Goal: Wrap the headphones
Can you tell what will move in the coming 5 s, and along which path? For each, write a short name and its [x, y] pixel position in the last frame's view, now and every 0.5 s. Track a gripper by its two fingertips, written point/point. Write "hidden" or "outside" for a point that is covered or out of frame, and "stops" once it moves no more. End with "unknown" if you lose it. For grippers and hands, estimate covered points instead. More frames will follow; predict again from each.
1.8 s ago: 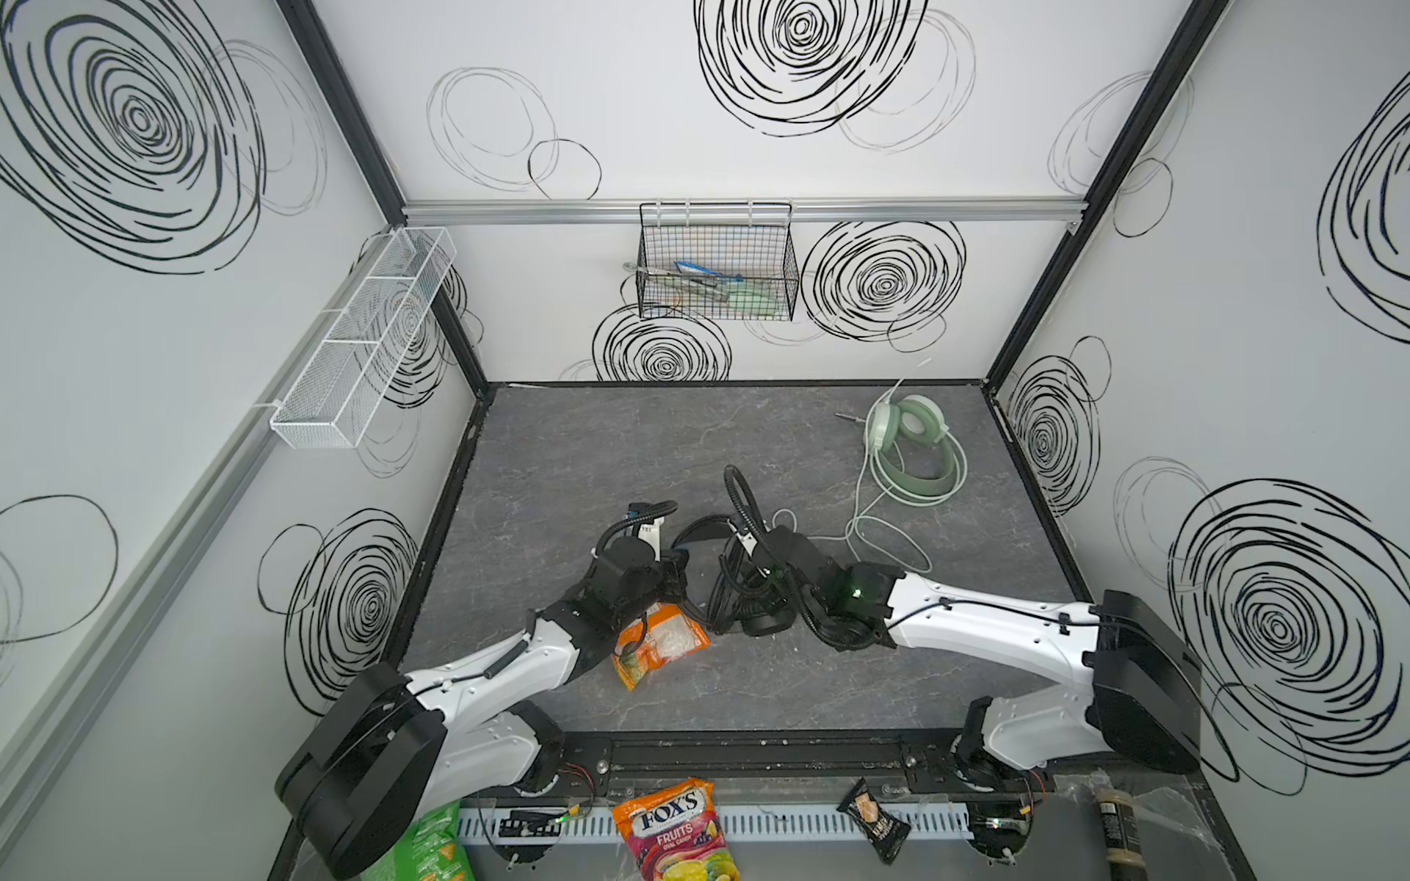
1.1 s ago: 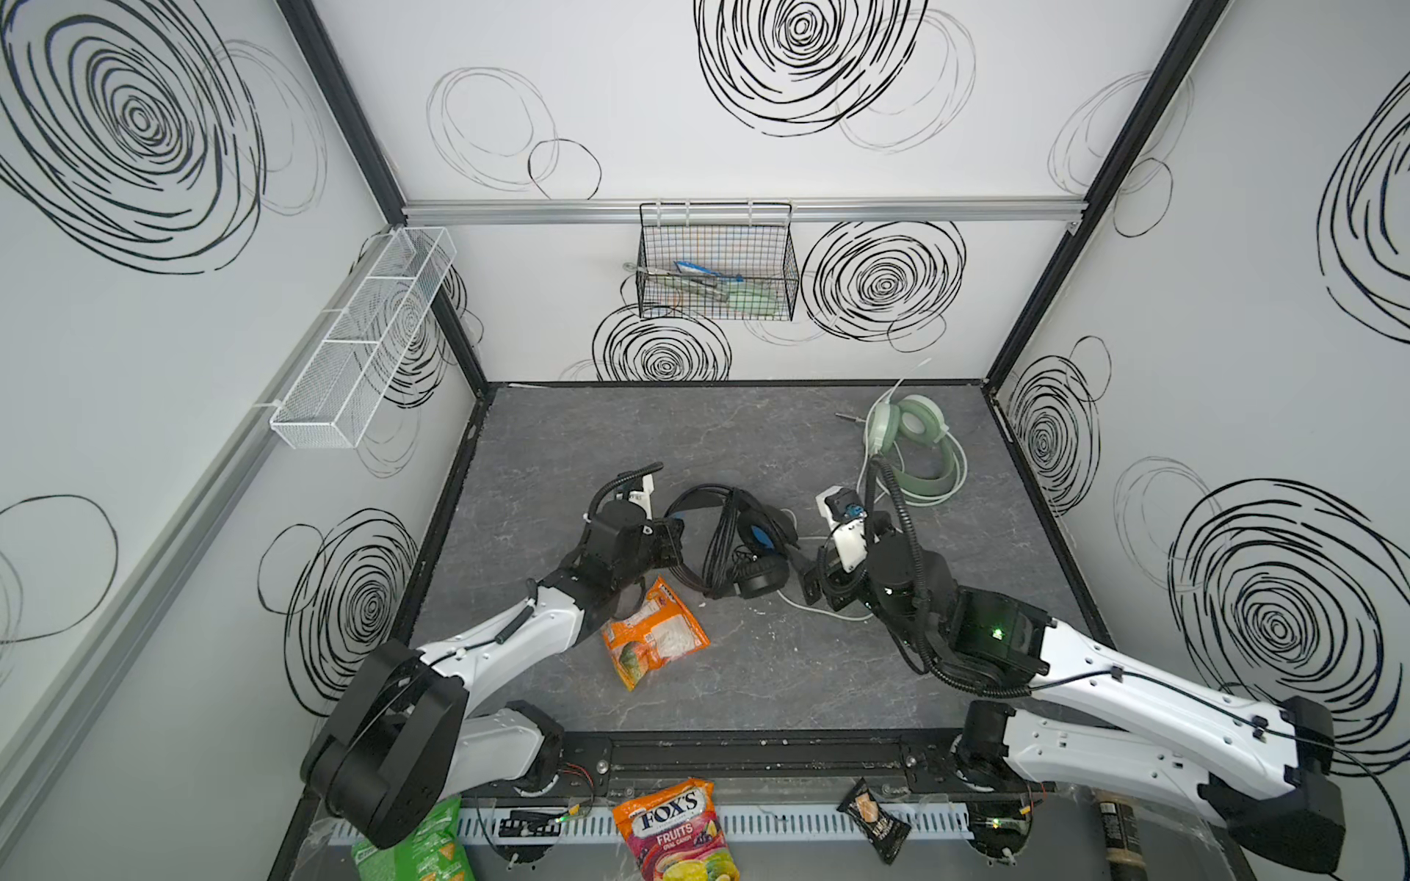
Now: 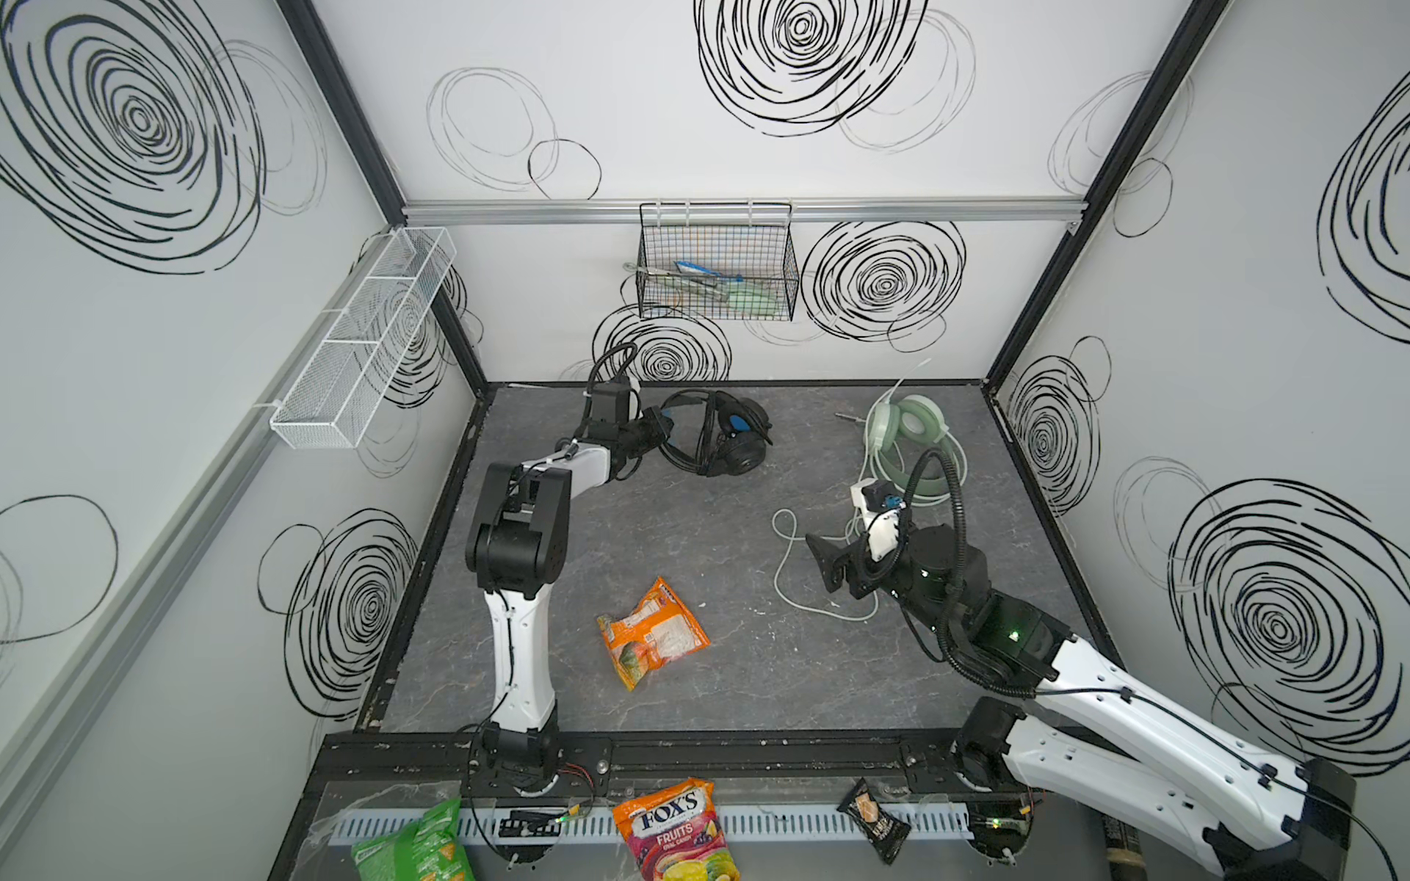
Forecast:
mint green headphones: [914, 447] [914, 447] [914, 447] [914, 447] [914, 447] [914, 448] [910, 451] [906, 454] [896, 461] [862, 485] [834, 505]
robot's left gripper: [672, 425]/[675, 423] [665, 432]/[672, 428] [646, 440]/[669, 428] [625, 444]/[662, 427] [698, 499]/[742, 507] [712, 549]/[752, 567] [713, 553]/[751, 572] [700, 546]/[735, 562] [691, 541]/[725, 554] [678, 545]/[716, 553] [721, 545]/[761, 553]
robot's right gripper: [809, 535]/[860, 508] [810, 535]/[862, 507] [812, 535]/[864, 507] [816, 535]/[868, 511] [862, 502]/[916, 496] [878, 451]/[928, 454] [864, 458]/[910, 462] [865, 470]/[910, 477] [820, 497]/[860, 504] [758, 505]/[791, 510] [810, 490]/[852, 484]

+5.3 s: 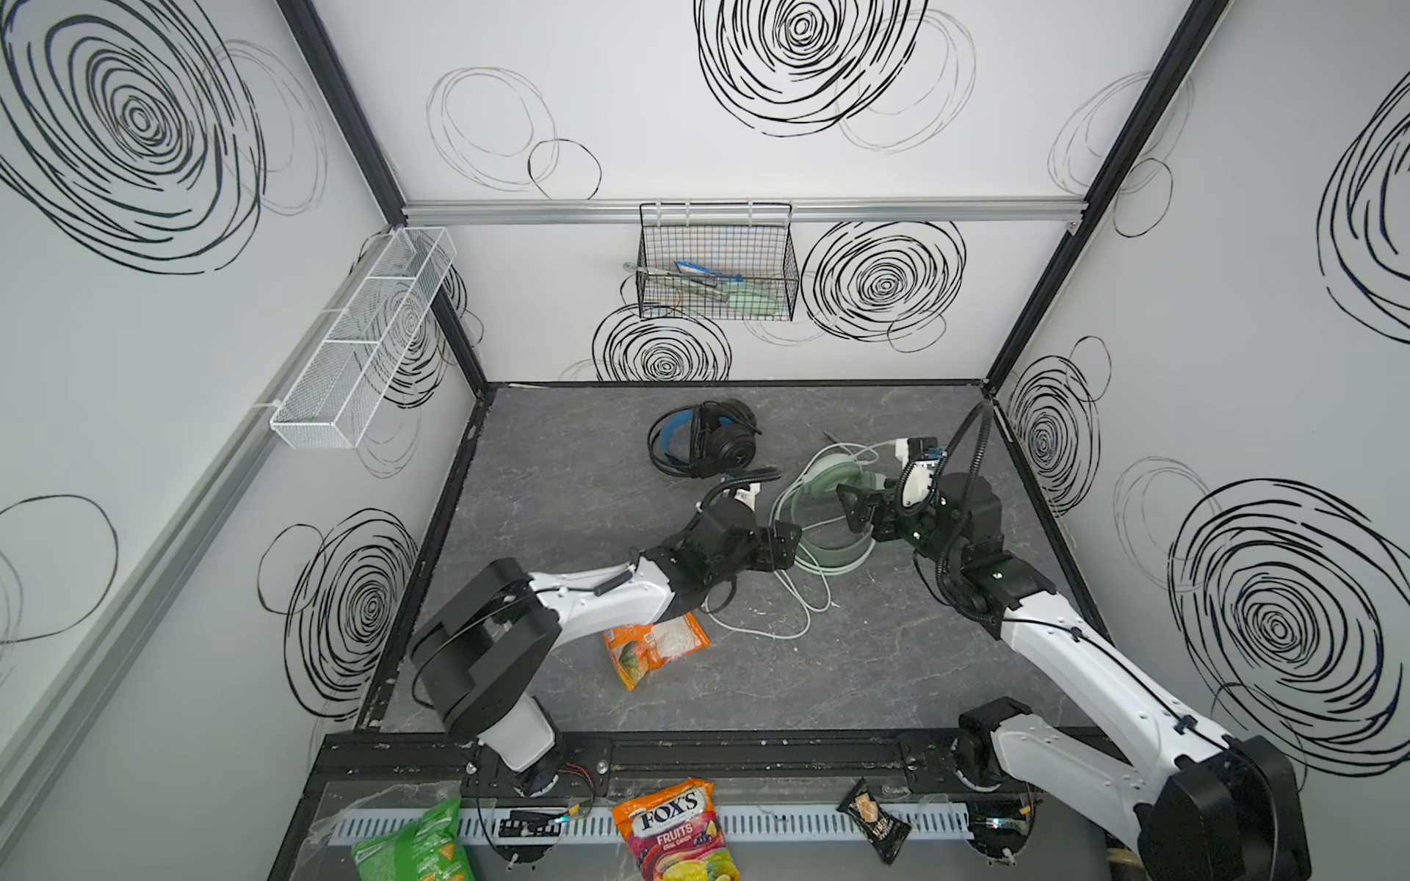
mint green headphones: [833, 507] [835, 507] [842, 502] [862, 503] [876, 512] [824, 553] [782, 579] [778, 579] [778, 579] [776, 578] [771, 562]
robot's left gripper: [758, 529]/[800, 532] [772, 516]/[808, 514] [792, 509]/[798, 509] [816, 485]/[820, 486] [836, 474]/[839, 476] [775, 557]/[777, 560] [738, 535]/[748, 545] [689, 525]/[737, 544] [691, 561]/[744, 565] [690, 580]/[727, 582] [705, 576]/[710, 576]
robot's right gripper: [838, 488]/[884, 483] [873, 488]/[918, 483] [868, 494]/[913, 488] [875, 495]/[921, 492] [881, 498]/[927, 491] [877, 514]/[923, 502] stops

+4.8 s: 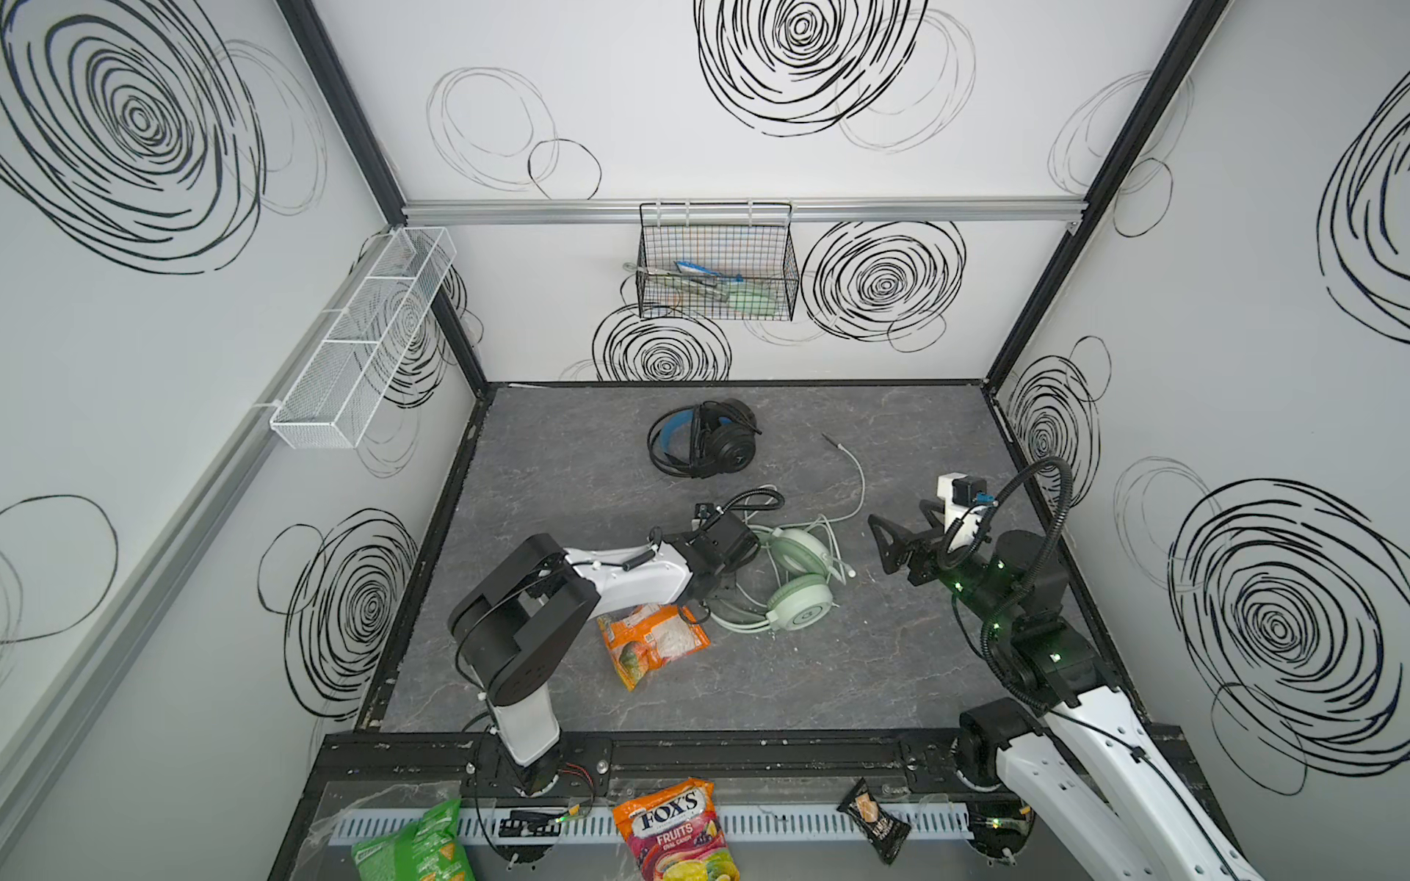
mint green headphones: [773, 577] [768, 539] [751, 517] [724, 516] [732, 537] [734, 536] [717, 513] [723, 545] [734, 584] [750, 621] [766, 656]
robot's left gripper: [699, 579]/[719, 579] [692, 548]/[696, 548] [670, 471]/[675, 472] [630, 455]/[635, 457] [656, 464]/[661, 467] [659, 461]/[664, 464] [631, 451]/[636, 453] [632, 474]/[637, 477] [680, 505]/[683, 508] [701, 524]/[705, 528] [722, 548]/[725, 552]
robot's right gripper: [870, 518]/[918, 504] [874, 518]/[923, 505] [874, 518]/[916, 491] [846, 561]/[872, 512] [798, 586]/[819, 528] [786, 567]/[794, 546] [830, 521]/[831, 520] [848, 486]/[849, 485] [788, 492]/[789, 490] [788, 487]/[790, 485] [797, 499]/[811, 483]

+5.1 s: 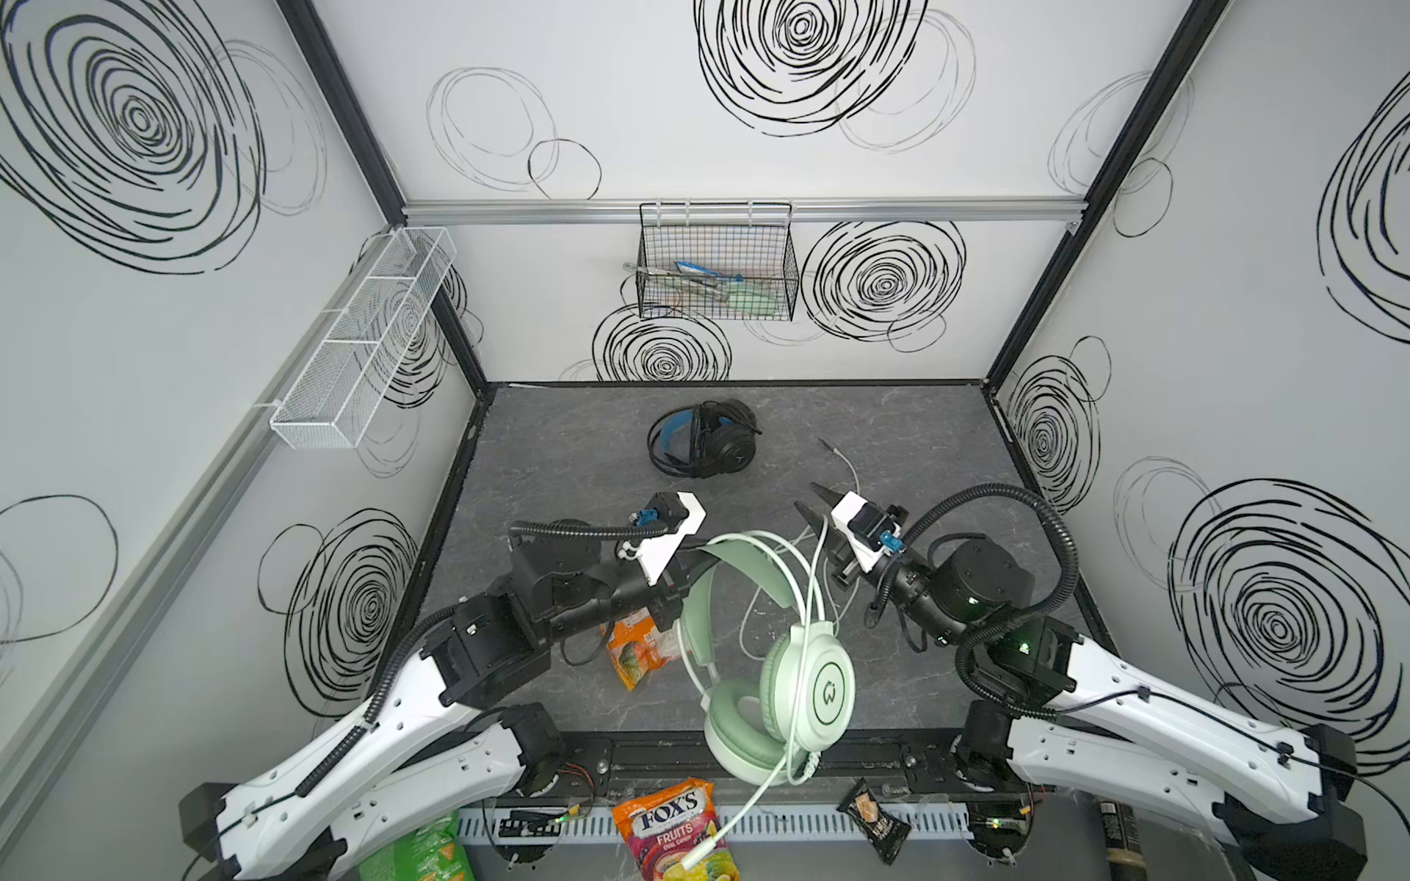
mint green headphones: [769, 663] [782, 650] [795, 639] [808, 626] [802, 573] [808, 555] [808, 524] [808, 515] [804, 507] [792, 488] [780, 469]
robot's left gripper: [724, 546]/[727, 550] [731, 529]/[734, 533] [741, 523]/[744, 526] [747, 512]/[749, 515] [728, 483]/[731, 485] [732, 475]/[735, 476] [720, 453]/[724, 454] [717, 447]/[721, 448] [713, 442]/[717, 443] [703, 436]/[707, 437] [692, 429]/[696, 429]
robot's right gripper: [797, 501]/[812, 485] [797, 503]/[812, 486] [791, 514]/[806, 495] [786, 527]/[803, 504] [780, 532]/[788, 520] [765, 560]/[791, 520] [762, 599]/[784, 555] [747, 641]/[768, 597] [746, 653]/[772, 615] [736, 661]/[754, 634] [741, 648]/[741, 647]

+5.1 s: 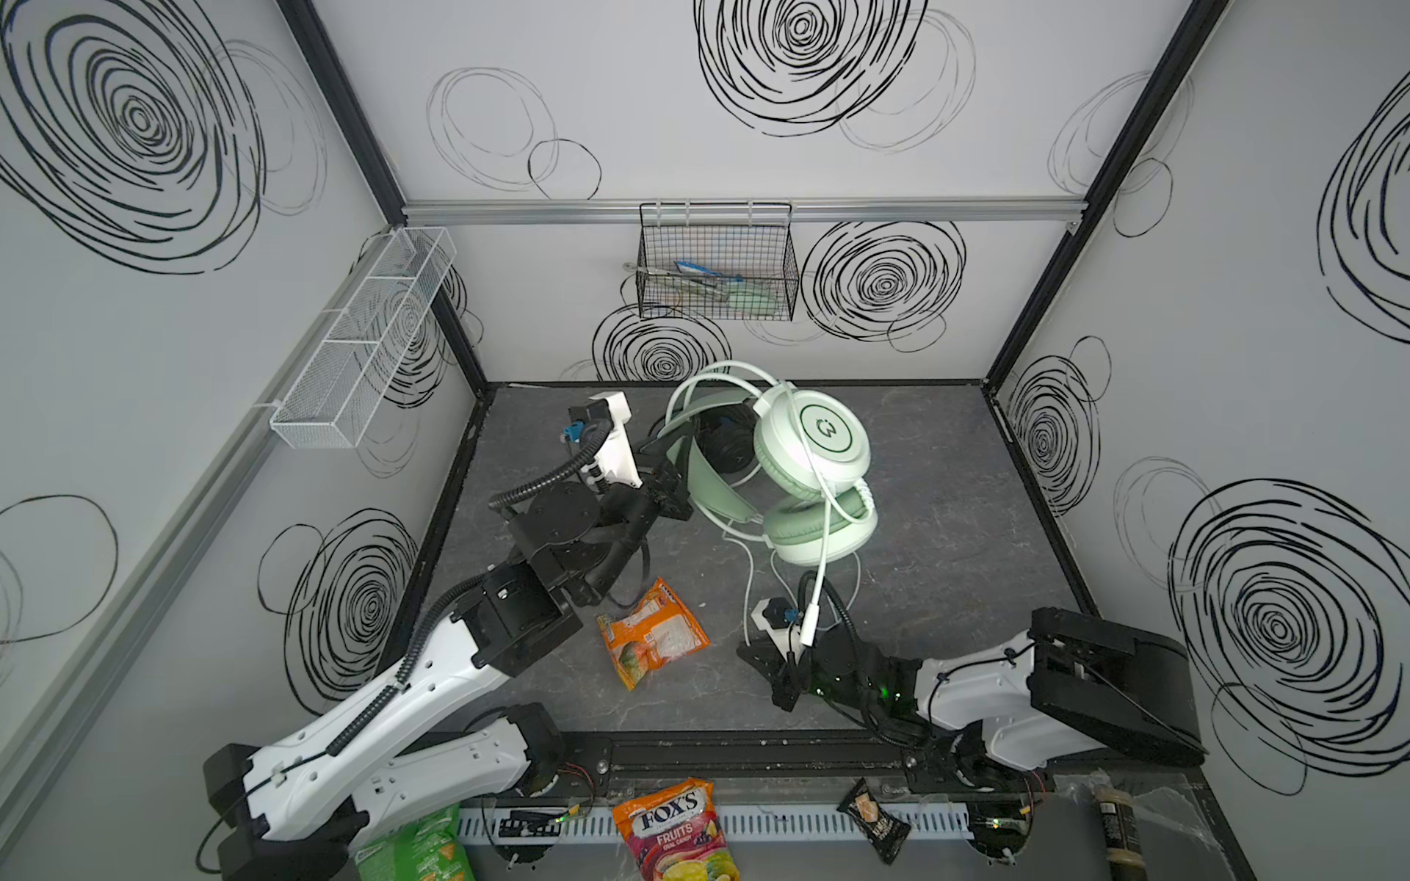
mint green headphones: [778, 465] [761, 430] [754, 434] [761, 463] [784, 515] [780, 539] [774, 574] [777, 590] [771, 599] stops
robot's left gripper: [685, 425]/[689, 426] [659, 406]/[663, 406] [660, 408]/[665, 408] [679, 422]/[683, 423] [721, 450]/[724, 452] [737, 473]/[740, 475] [727, 503]/[731, 506] [722, 516]/[725, 519] [705, 522]/[709, 525] [697, 522]/[701, 525] [689, 519]/[694, 522]
robot's right gripper: [739, 650]/[740, 649] [717, 693]/[718, 691] [731, 705]/[732, 703] [739, 685]/[739, 682] [777, 636]/[778, 634] [790, 588]/[791, 586] [798, 535]/[800, 533] [860, 472]/[862, 471] [890, 457]/[891, 456] [906, 439]/[907, 437] [892, 435]/[893, 434]

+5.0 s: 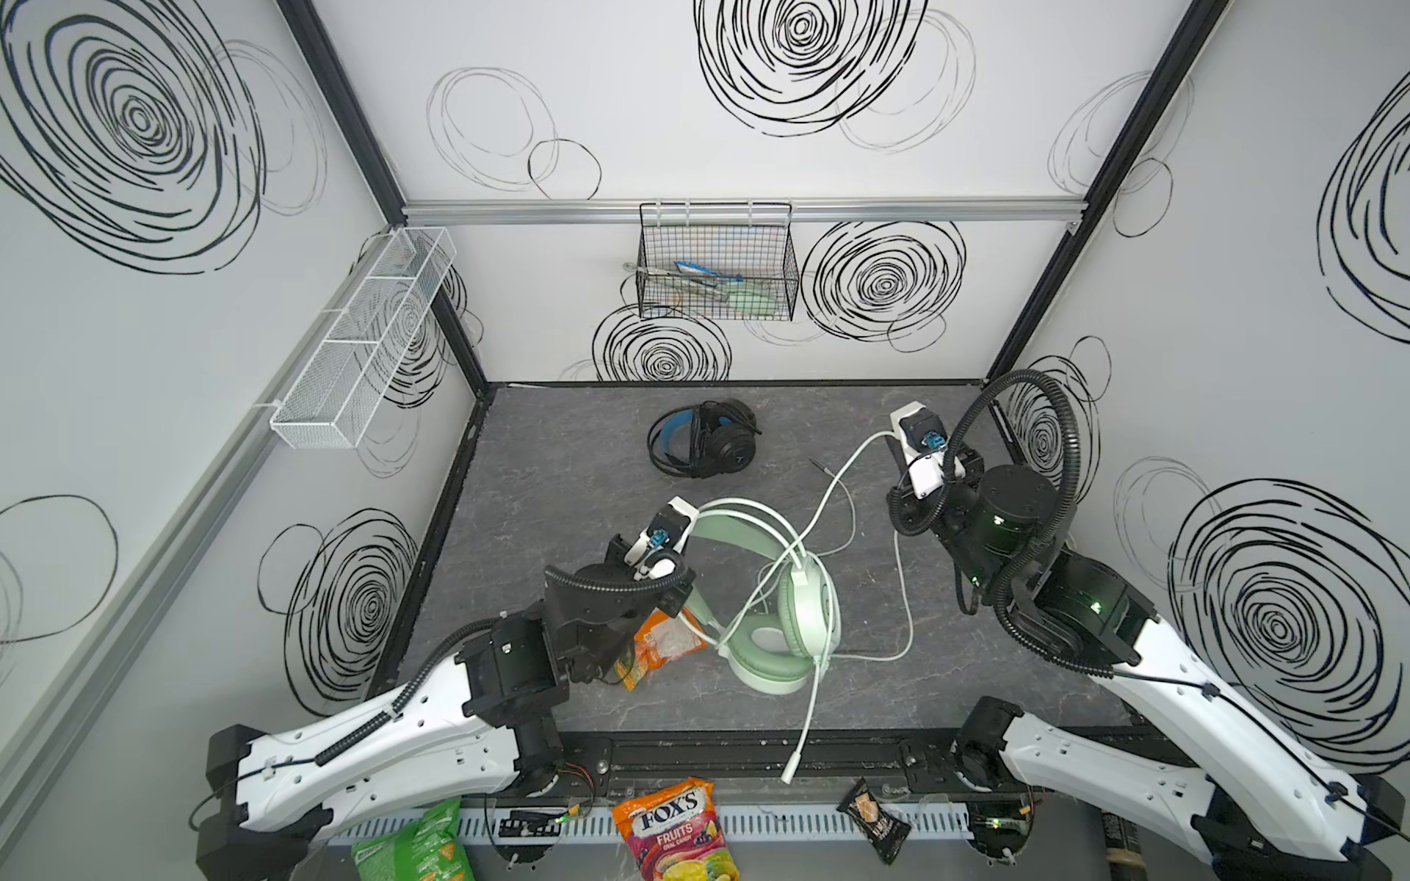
mint green headphones: [765, 599] [765, 584] [773, 586] [788, 562] [803, 538] [809, 509] [792, 470] [770, 440] [738, 403] stops
robot's left gripper: [689, 519]/[694, 522] [681, 499]/[685, 502] [690, 496]/[694, 499] [697, 476]/[701, 479] [706, 447]/[710, 449] [709, 419]/[713, 421] [684, 396]/[689, 397] [651, 381]/[656, 382] [631, 382]/[636, 382] [643, 399]/[647, 398] [644, 409]/[649, 408]
robot's right gripper: [892, 435]/[893, 434] [865, 450]/[867, 449] [836, 481]/[841, 477] [810, 510]/[816, 502] [791, 536]/[795, 527] [780, 549]/[784, 543] [783, 564]/[785, 560] [777, 576]/[778, 574] [780, 582]/[781, 580] [745, 601]/[747, 599] [737, 604]/[738, 603]

